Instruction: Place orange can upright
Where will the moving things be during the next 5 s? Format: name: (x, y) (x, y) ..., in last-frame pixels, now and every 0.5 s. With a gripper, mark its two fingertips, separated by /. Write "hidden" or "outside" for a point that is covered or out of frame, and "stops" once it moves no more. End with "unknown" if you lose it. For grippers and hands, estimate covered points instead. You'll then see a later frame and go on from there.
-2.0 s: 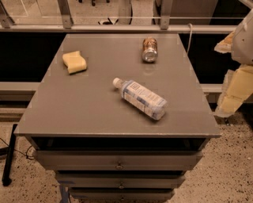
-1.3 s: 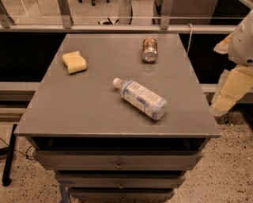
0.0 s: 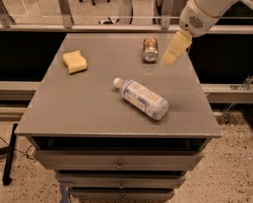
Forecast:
robot gripper: (163, 65)/(187, 43) (151, 56)/(184, 38) (145, 51)/(184, 37) (142, 47)/(185, 38) (140, 45)/(182, 38) (128, 41)/(171, 39) (119, 40)/(163, 40) (121, 41)/(165, 39) (124, 42)/(167, 38) (125, 43)/(168, 39) (127, 44)/(168, 39)

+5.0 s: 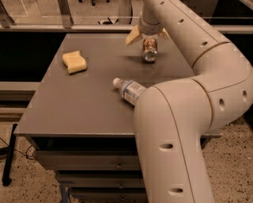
orange can: (150, 50) (150, 50) (150, 50) (149, 50) (150, 49) (151, 44) (154, 36) (156, 32) (160, 33) (162, 35) (162, 35)
robot gripper: (127, 44)/(168, 39) (128, 46)/(168, 40) (129, 48)/(167, 40) (135, 48)/(161, 43) (139, 46)/(157, 42) (141, 40)/(156, 38) (143, 30)/(157, 29) (146, 24)/(157, 21) (153, 25)/(160, 20) (158, 27)/(164, 22) (158, 27)/(163, 22)

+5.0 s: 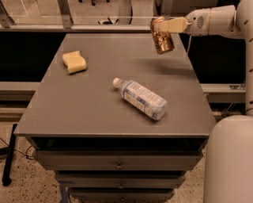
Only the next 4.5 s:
orange can: (162, 35) (164, 38) (167, 42) (163, 43) (161, 44) (161, 46) (161, 49) (162, 51) (163, 54) (164, 55)
robot gripper: (158, 27)/(163, 22) (158, 32)/(165, 25) (162, 38)/(168, 28) (159, 42)/(166, 28) (159, 43)/(167, 30) (160, 46)/(168, 33) (160, 48)/(168, 36) (161, 51)/(169, 39) (162, 53)/(170, 41) (163, 54)/(171, 41)

